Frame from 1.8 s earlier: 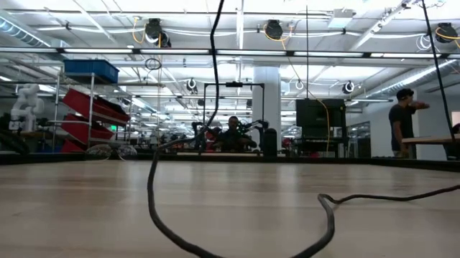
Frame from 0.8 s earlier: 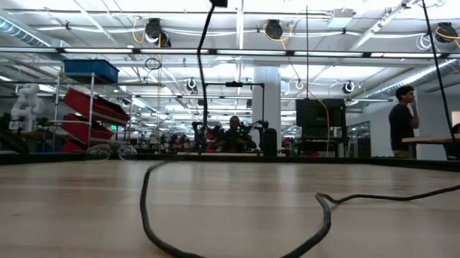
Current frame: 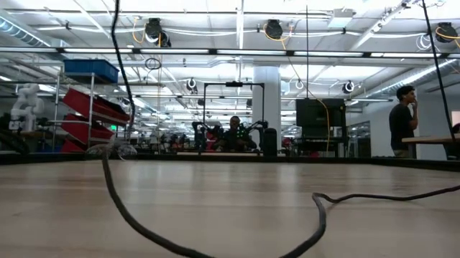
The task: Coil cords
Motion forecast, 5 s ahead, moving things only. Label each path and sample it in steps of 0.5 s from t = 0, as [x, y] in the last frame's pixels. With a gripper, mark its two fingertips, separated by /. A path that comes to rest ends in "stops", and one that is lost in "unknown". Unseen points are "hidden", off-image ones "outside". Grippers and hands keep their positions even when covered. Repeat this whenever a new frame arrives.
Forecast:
black cord: [198, 179] [187, 173] [176, 167] [170, 161] [177, 150] [189, 133] [188, 136] [170, 156] [165, 163] [171, 160] [184, 159]

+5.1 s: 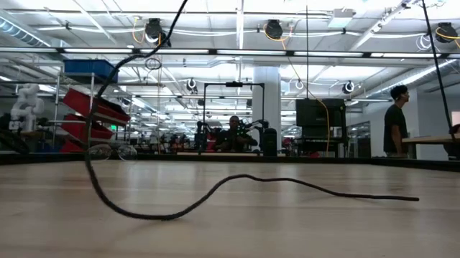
black cord: [187, 159] [230, 140] [205, 159] [219, 147] [311, 174] [383, 196] [372, 186] [374, 170] [389, 170] [236, 157] [169, 119]
left gripper: outside outside outside outside outside outside [154, 11]/[169, 12] [152, 28]/[166, 30] [141, 42]/[154, 45] [83, 33]/[153, 15] outside

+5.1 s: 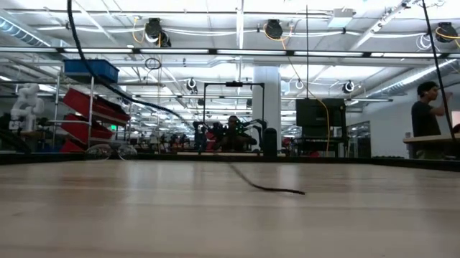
black cord: [162, 110] [137, 115] [160, 109] [143, 118] [131, 126] [151, 126] [211, 117] [229, 113] [248, 108] [316, 178] [342, 187]

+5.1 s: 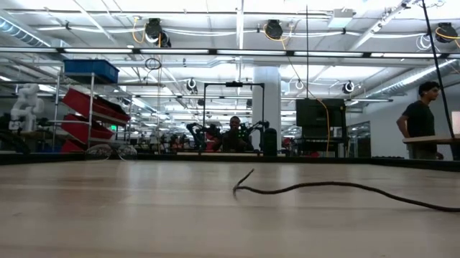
black cord: [345, 188] [342, 191] [341, 191] [341, 191] [367, 176] [374, 165] [347, 165] [334, 162] stops

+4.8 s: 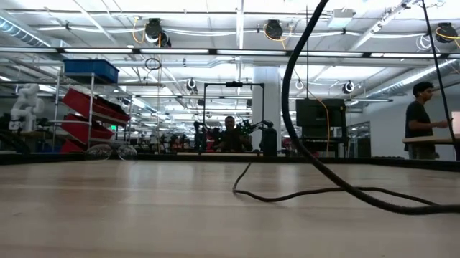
black cord: [338, 161] [329, 158] [321, 156] [313, 154] [328, 145] [344, 145] [360, 156] [367, 163] [358, 153] [337, 131] [298, 108]

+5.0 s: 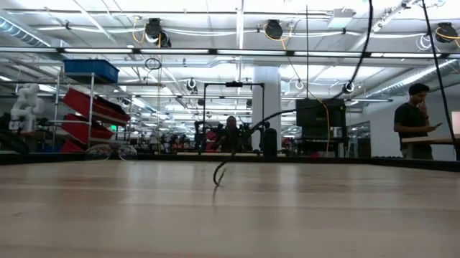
black cord: [298, 108] [302, 106] [304, 108] [304, 109] [305, 116] [282, 124] [238, 125] [198, 113] [167, 94] [241, 163] [305, 171]
left gripper: outside outside outside outside outside outside [277, 15]/[283, 9] [229, 24]/[237, 16] [211, 14]/[218, 6] outside outside

